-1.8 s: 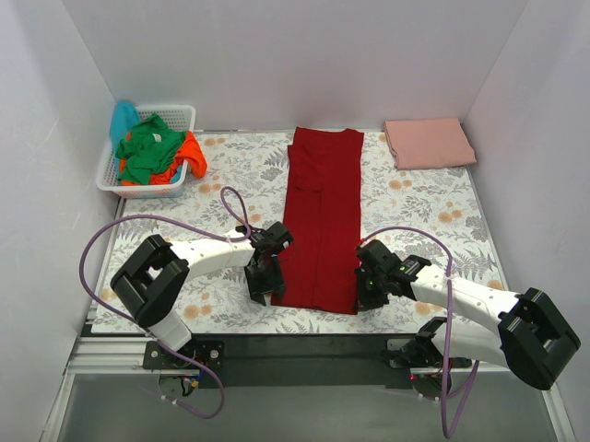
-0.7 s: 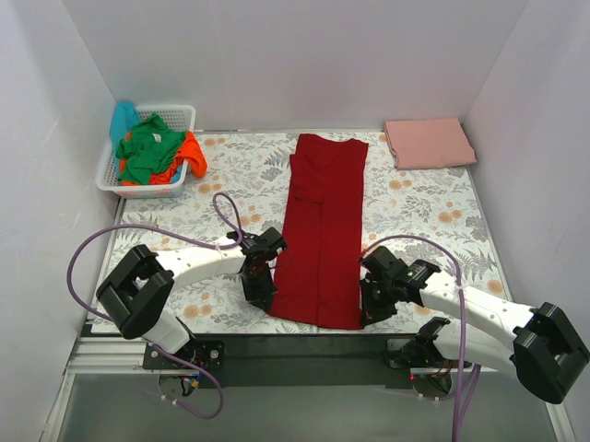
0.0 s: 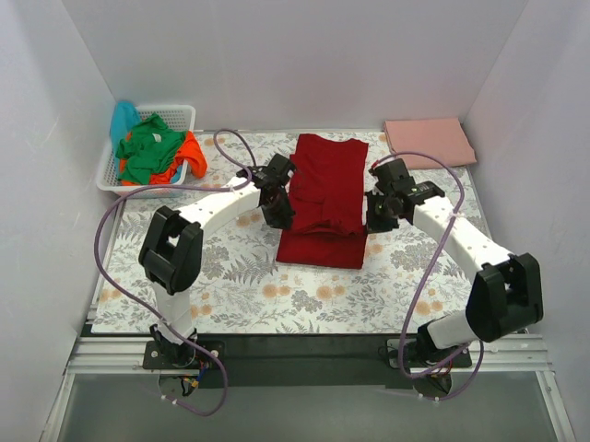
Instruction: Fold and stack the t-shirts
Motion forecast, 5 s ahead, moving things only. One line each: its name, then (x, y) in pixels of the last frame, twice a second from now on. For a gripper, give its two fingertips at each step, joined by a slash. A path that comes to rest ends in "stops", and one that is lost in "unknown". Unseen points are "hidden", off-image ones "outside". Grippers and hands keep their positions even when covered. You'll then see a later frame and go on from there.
dark red t-shirt: (325, 203) (325, 199) (324, 198) (324, 197) (324, 197) (322, 201) (318, 212) (315, 219) (314, 216) stops
robot's left gripper: (288, 229)/(290, 228) (288, 214)/(290, 213) (285, 209)/(287, 209) (272, 211)/(292, 205) (296, 226)/(299, 225) (294, 244)/(297, 243) (289, 268)/(294, 266) (286, 254)/(294, 251) (282, 226)/(289, 223) (277, 214)/(285, 210) (276, 216)/(279, 213)
robot's right gripper: (365, 232)/(365, 232) (363, 221)/(363, 221) (362, 218)/(362, 218) (354, 217)/(362, 216) (331, 219)/(331, 219) (330, 219)/(330, 219) (338, 184)/(341, 183) (339, 216)/(344, 214) (341, 225)/(346, 224) (335, 227)/(339, 226) (340, 222)/(342, 223)

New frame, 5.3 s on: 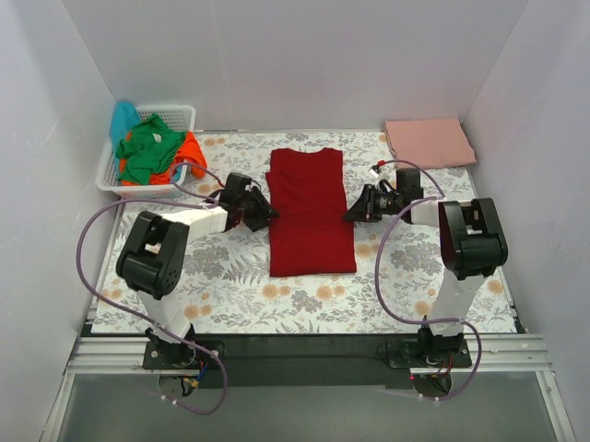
robot's left gripper: (271, 222)/(279, 215) (273, 272)/(278, 269) (261, 276)/(271, 270) (244, 275)/(261, 263) (241, 280)/(264, 266) (252, 282)/(277, 270) (253, 283)/(278, 274) (251, 284)/(277, 274) (252, 281)/(278, 272) (257, 281)/(278, 274) (265, 279)/(276, 276)
robot's right gripper: (342, 217)/(343, 217) (334, 271)/(336, 271) (334, 266)/(336, 267) (291, 271)/(293, 271) (298, 254)/(301, 254) (337, 263)/(356, 261) (343, 277)/(359, 275) (342, 276)/(355, 275) (346, 276)/(346, 276) stops

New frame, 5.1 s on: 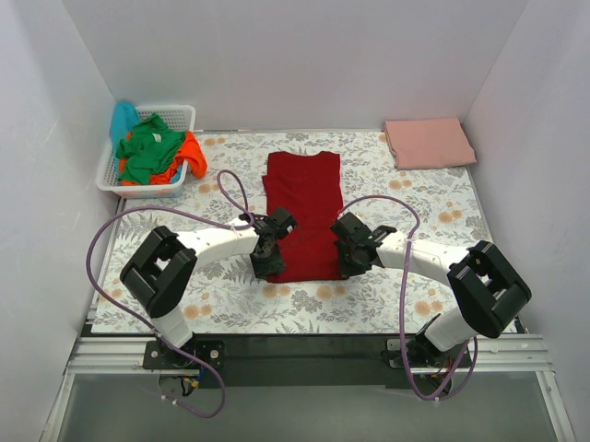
dark red t-shirt: (306, 217) (305, 247) (303, 248) (302, 237) (302, 232) (301, 227) (301, 223) stops
robot's left gripper: (267, 279)/(276, 276) (264, 300)/(266, 300) (262, 300)/(265, 300) (262, 242)/(265, 241) (258, 224)/(260, 223) (265, 217)/(267, 216) (266, 206)/(268, 205) (268, 205)/(270, 205) (257, 201)/(275, 194) (253, 213)/(265, 208) (249, 224)/(262, 219)
robot's right gripper: (345, 275)/(345, 275) (347, 300)/(347, 300) (353, 292)/(353, 292) (351, 240)/(351, 240) (340, 216)/(340, 216) (341, 211)/(341, 211) (342, 220)/(342, 220) (342, 220)/(342, 220) (342, 211)/(349, 210) (308, 215)/(312, 213) (322, 198)/(325, 197)

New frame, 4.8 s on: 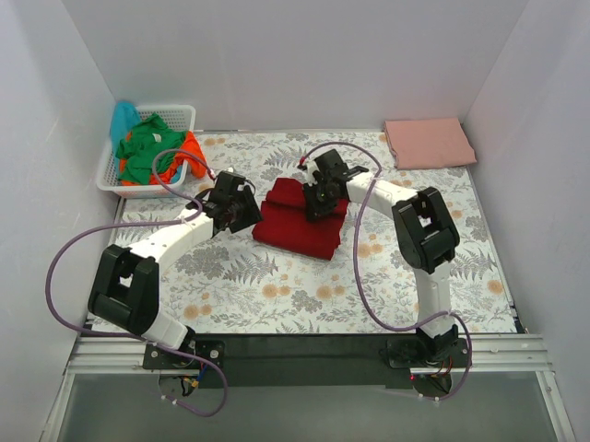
robot's left gripper: (249, 224)/(262, 218) (254, 216)/(268, 210) (282, 195)/(286, 194) (289, 184)/(292, 182) (279, 190)/(286, 185) (272, 214)/(277, 210) (264, 237)/(268, 233) (263, 197)/(270, 191) (260, 192)/(263, 189) (252, 197)/(260, 188) (254, 249)/(258, 245)
robot's right gripper: (308, 218)/(312, 216) (346, 181)/(349, 181) (324, 196)/(326, 196) (345, 195)/(346, 197) (348, 182)/(349, 184) (318, 226)/(320, 227) (341, 236)/(342, 237) (331, 184)/(333, 185) (319, 188)/(320, 190) (321, 190)/(323, 191) (316, 238)/(318, 239)

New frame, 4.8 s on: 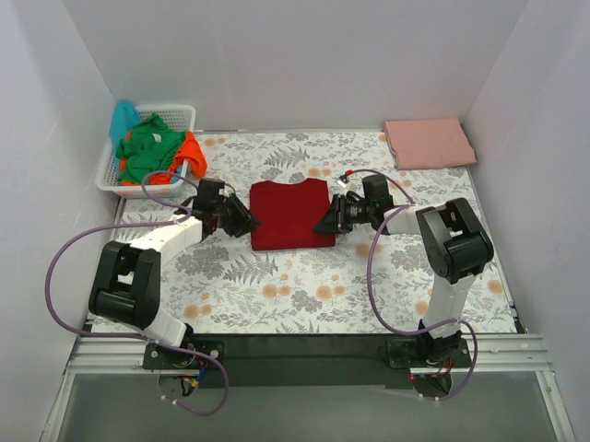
dark red t-shirt: (291, 215) (291, 215) (291, 215) (291, 215) (290, 215) (291, 216) (294, 218) (304, 213) (330, 193) (364, 165) (390, 145)
robot's left gripper: (256, 227)/(260, 222) (245, 249)/(251, 243) (283, 227)/(304, 227) (319, 236)/(335, 249) (326, 237)/(328, 238) (326, 235)/(328, 236) (328, 237)/(329, 238) (316, 230)/(337, 242) (221, 212)/(251, 208) (212, 248)/(241, 241) (215, 253)/(244, 246)
robot's right gripper: (313, 229)/(315, 230) (325, 239)/(327, 239) (361, 220)/(379, 222) (381, 235)/(405, 242) (374, 243)/(395, 251) (346, 228)/(361, 240) (320, 222)/(329, 230) (329, 226)/(329, 226) (368, 169)/(368, 169) (405, 141)/(405, 141) (418, 131)/(418, 131)

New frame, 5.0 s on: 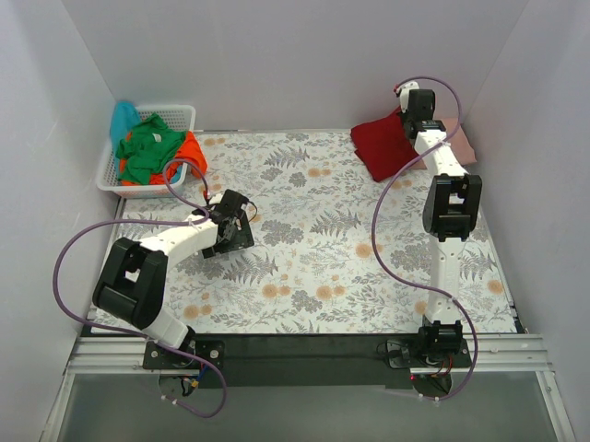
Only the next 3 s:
dark red t-shirt: (391, 145) (405, 130) (415, 123) (425, 133) (431, 139) stops
robot's left gripper: (215, 254)/(244, 246) (216, 261)/(245, 253) (217, 261)/(245, 253) (216, 261)/(245, 253) (214, 254)/(243, 244) (190, 227)/(222, 210) (154, 244)/(182, 221)
robot's right gripper: (419, 130)/(419, 130) (430, 117)/(430, 117) (449, 108)/(449, 108) (450, 140)/(458, 139) (442, 118)/(470, 115) (430, 107)/(471, 107) (449, 210)/(491, 217)

